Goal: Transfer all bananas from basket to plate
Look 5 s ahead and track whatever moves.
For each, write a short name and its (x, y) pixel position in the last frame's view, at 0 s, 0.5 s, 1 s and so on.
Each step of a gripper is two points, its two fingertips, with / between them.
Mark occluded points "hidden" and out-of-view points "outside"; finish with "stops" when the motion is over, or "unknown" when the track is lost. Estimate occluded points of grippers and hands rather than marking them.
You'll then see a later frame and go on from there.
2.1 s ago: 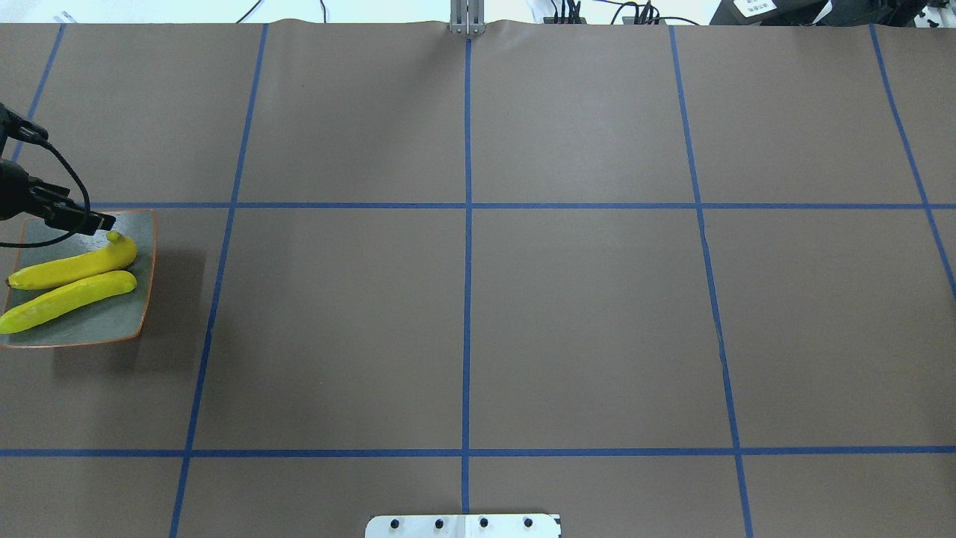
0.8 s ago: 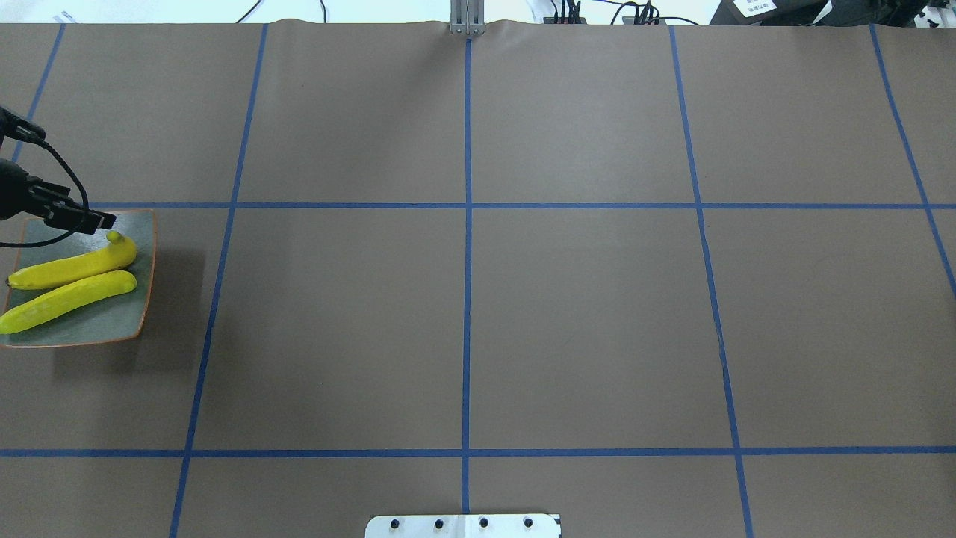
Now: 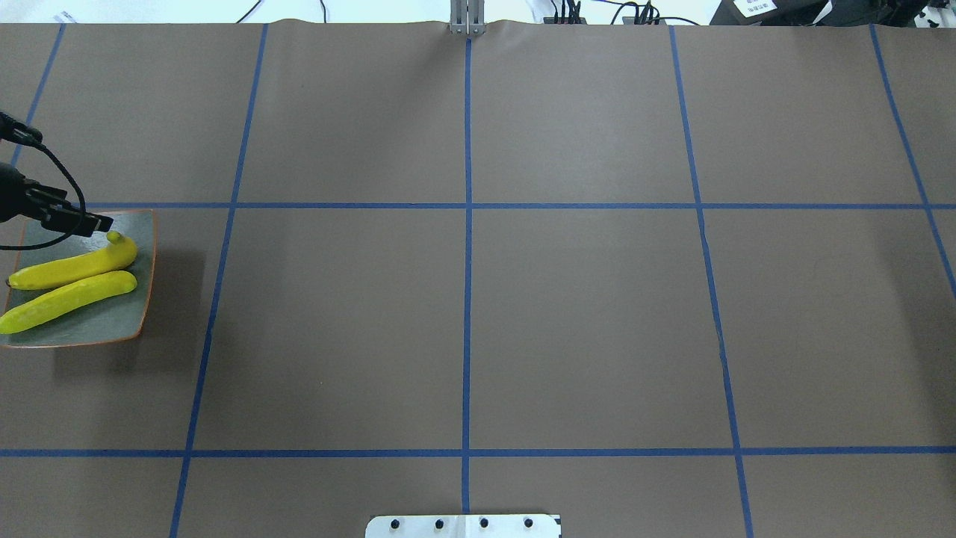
curved yellow banana: hidden (954, 91) (825, 106) (653, 130) (529, 143) (456, 144) (409, 148) (388, 155) (372, 158) stops
robot's left gripper: (63, 197)/(107, 222) (69, 195)/(114, 216) (99, 175)/(146, 182) (161, 136)/(206, 116) (243, 121)/(287, 84) (297, 115)/(341, 73) (326, 134)/(371, 91) (333, 141)/(378, 100) (337, 145)/(381, 106) (355, 139)/(376, 120) (354, 139)/(375, 121)
robot's right gripper: outside outside (804, 115)/(830, 110) (632, 133)/(659, 129) (499, 151)/(529, 143) (419, 147)/(452, 136) (374, 171)/(408, 157) (358, 184)/(392, 169) (348, 186)/(382, 171) (343, 186)/(377, 170) (326, 195)/(382, 169)

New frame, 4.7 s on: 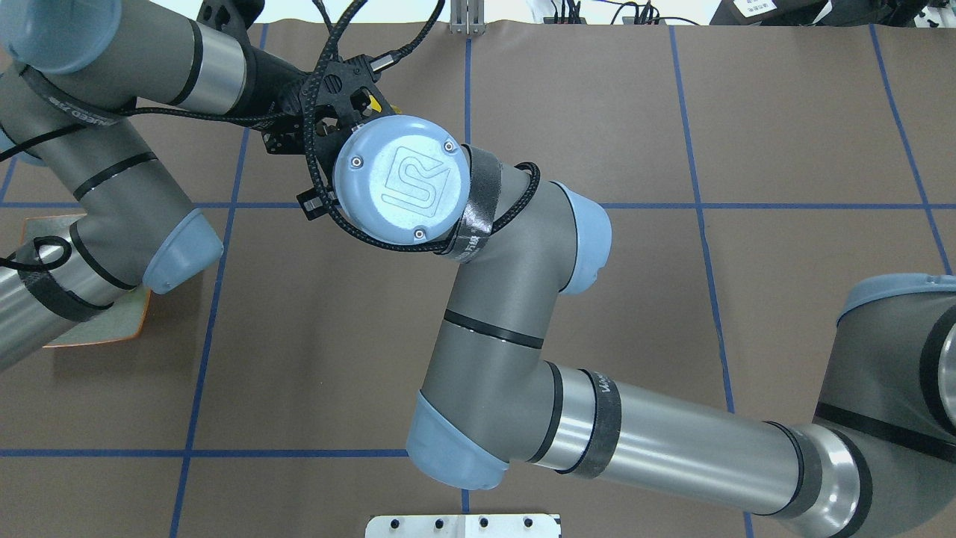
curved yellow banana: (373, 158) (380, 161) (275, 182) (158, 204) (66, 220) (21, 223) (15, 228) (40, 251) (61, 260) stops
robot's left gripper: (355, 139)/(377, 120) (349, 140)/(370, 123) (285, 155)/(305, 142) (156, 173)/(177, 166) (58, 199)/(80, 202) (14, 196)/(37, 209) (9, 208)/(32, 222) (32, 230)/(54, 246) (15, 225)/(59, 256) (13, 227)/(61, 260) (7, 219)/(57, 242)
robot's right gripper: (339, 188)/(374, 171) (321, 196)/(390, 166) (403, 154)/(468, 130) (515, 127)/(574, 103) (585, 125)/(640, 96) (595, 124)/(650, 95) (595, 124)/(650, 94) (596, 124)/(651, 94) (596, 124)/(651, 94) (610, 116)/(666, 88) (719, 101)/(770, 70)

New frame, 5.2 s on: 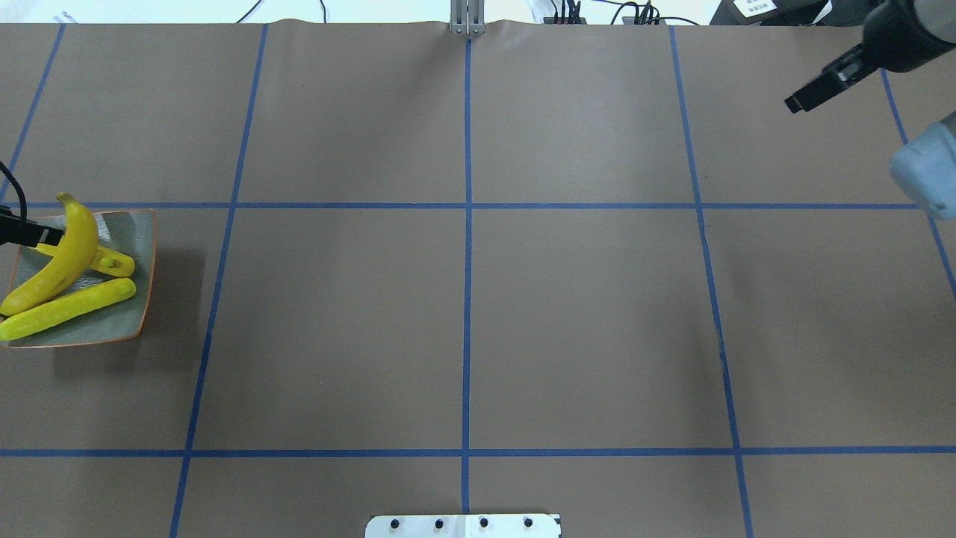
robot's left gripper: (6, 214)/(57, 237) (7, 211)/(58, 234) (10, 209)/(60, 231) (12, 204)/(62, 228) (12, 202)/(62, 227) (13, 202)/(62, 226) (13, 202)/(63, 226) (13, 201)/(63, 226) (14, 202)/(64, 226) (14, 202)/(64, 227) (19, 200)/(70, 221)
robot's right gripper: (795, 107)/(843, 72) outside outside outside outside outside outside outside outside outside outside

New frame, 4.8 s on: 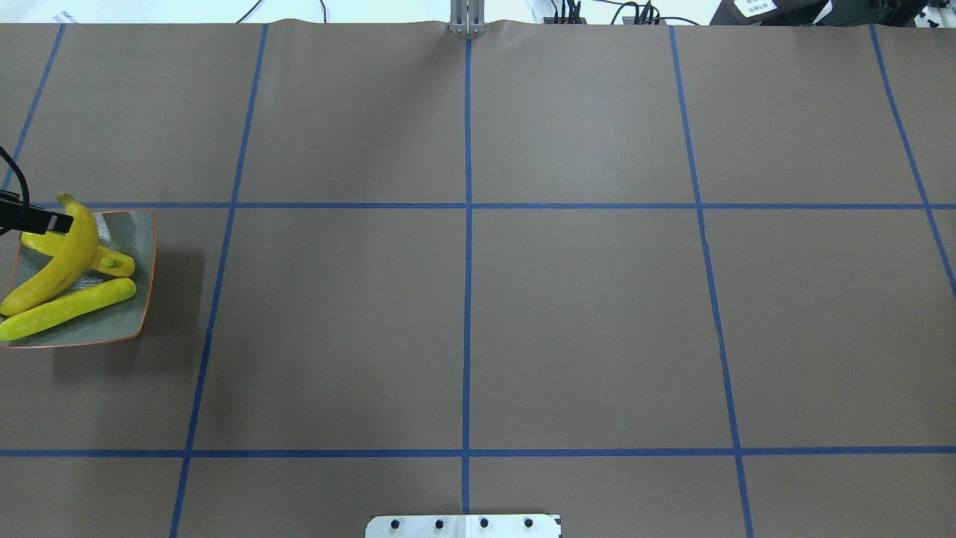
large yellow banana: hidden (944, 97) (811, 114) (597, 140) (474, 152) (407, 150) (367, 154) (339, 156) (321, 154) stops
robot's left gripper: (16, 202)/(67, 224) (25, 196)/(76, 215) (33, 191)/(84, 209) (52, 176)/(103, 191) (131, 139)/(182, 139) (259, 117)/(311, 94) (281, 108)/(332, 78) (288, 113)/(340, 82) (290, 114)/(342, 83) (300, 116)/(347, 90) (319, 117)/(343, 104)
robot's right gripper: outside outside (797, 131)/(822, 133) (579, 153)/(604, 158) (453, 166)/(481, 171) (390, 166)/(419, 171) (347, 171)/(379, 176) (322, 175)/(356, 180) (304, 169)/(339, 174) (300, 168)/(335, 173) (295, 165)/(344, 172)

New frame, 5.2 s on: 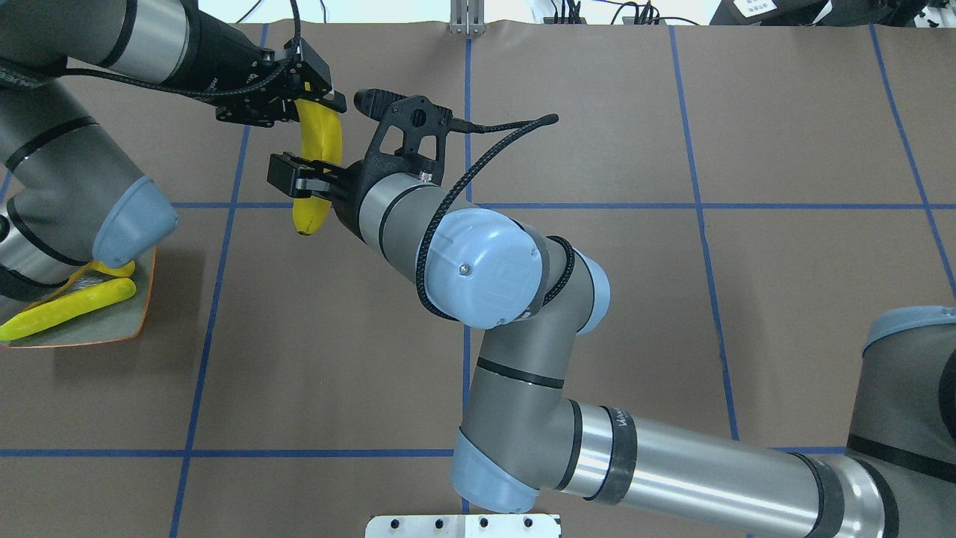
large yellow banana: (315, 149) (246, 169) (151, 217) (75, 271) (62, 284) (79, 277) (88, 272) stops
robot's left gripper: (317, 118)/(341, 105) (263, 130)/(286, 117) (154, 186)/(178, 182) (79, 246)/(104, 244) (70, 258)/(96, 255) (80, 251)/(108, 248) (84, 243)/(114, 239) (53, 224)/(107, 220) outside/(44, 192) outside outside
robot's right gripper: (288, 161)/(360, 173) (363, 150)/(435, 162) (481, 136)/(547, 141) (517, 131)/(581, 133) (522, 131)/(586, 133) (525, 133)/(588, 135) (524, 134)/(588, 136) (526, 132)/(589, 133) (577, 116)/(639, 114) (696, 89)/(758, 81) (812, 98)/(876, 82)

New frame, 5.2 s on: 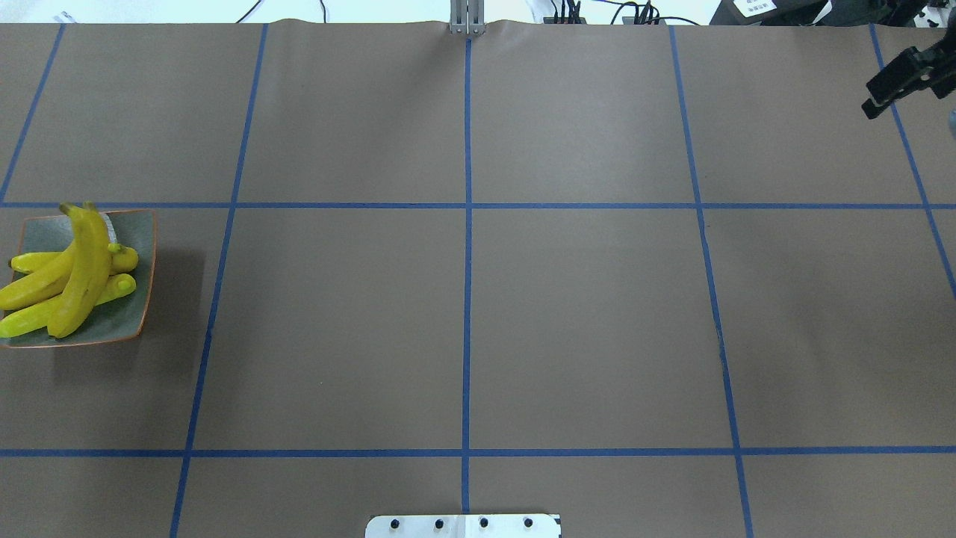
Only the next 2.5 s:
robot's right gripper: (871, 115)/(934, 96) outside outside outside outside outside

